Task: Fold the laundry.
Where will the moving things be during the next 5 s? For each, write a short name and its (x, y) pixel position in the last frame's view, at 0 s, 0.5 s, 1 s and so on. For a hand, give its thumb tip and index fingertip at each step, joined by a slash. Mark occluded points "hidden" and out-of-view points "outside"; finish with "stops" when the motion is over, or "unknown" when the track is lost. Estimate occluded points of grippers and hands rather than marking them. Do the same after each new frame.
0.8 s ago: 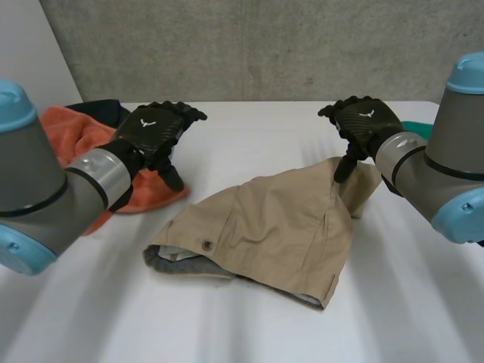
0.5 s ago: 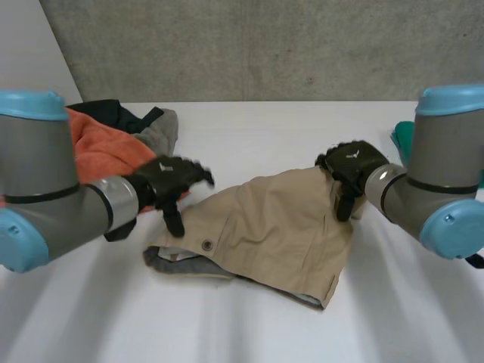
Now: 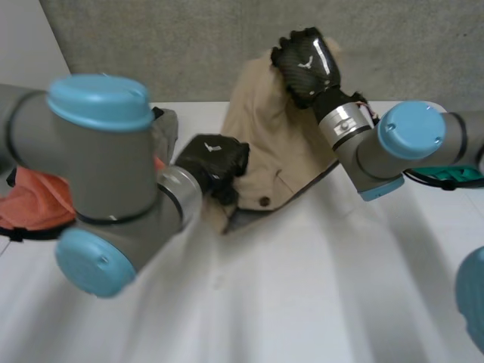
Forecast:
khaki shorts: (271, 135) (252, 194) (252, 194) (243, 184) (235, 197) (225, 152) (226, 92) (246, 194) (245, 192) (242, 184) (238, 175)
left robot hand: (231, 200)/(242, 172) (189, 183)/(209, 115) (161, 183)/(185, 126) (165, 162)/(178, 134) (174, 159)/(181, 147) (137, 113)/(149, 99) (108, 80)/(124, 55) (183, 196)/(201, 150) (175, 200)/(198, 153) (177, 184)/(194, 148) (179, 168)/(191, 143)
right robot hand: (291, 95)/(275, 62) (340, 130)/(333, 61) (272, 259)/(265, 215) (301, 188)/(293, 161) (316, 159)/(305, 142) (327, 120)/(313, 100) (339, 93)/(320, 57) (331, 219)/(298, 163) (356, 228)/(328, 170) (359, 197)/(337, 153) (361, 166)/(346, 137)

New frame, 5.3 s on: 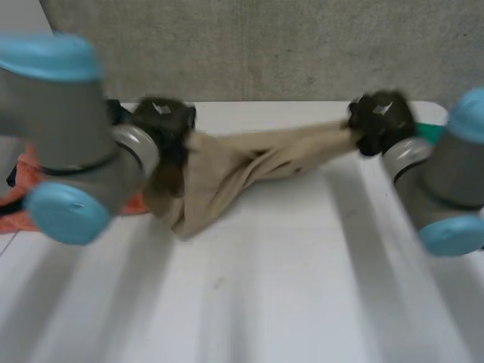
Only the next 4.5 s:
khaki shorts: (236, 170) (257, 128) (252, 131) (242, 177) (253, 188) (252, 186) stops
left robot hand: (180, 158)/(189, 140) (148, 71)/(159, 47) (148, 77)/(156, 59) (148, 149)/(160, 116) (157, 208)/(175, 162) (176, 262)/(195, 229) (176, 232)/(196, 194) (181, 215)/(199, 188) (173, 205)/(187, 183) (165, 195)/(175, 178)
right robot hand: (363, 147)/(352, 127) (401, 78)/(388, 60) (381, 105)/(365, 85) (359, 197)/(332, 161) (360, 229)/(335, 183) (351, 244)/(332, 217) (346, 239)/(324, 202) (344, 238)/(323, 200) (341, 250)/(319, 209) (338, 262)/(315, 218)

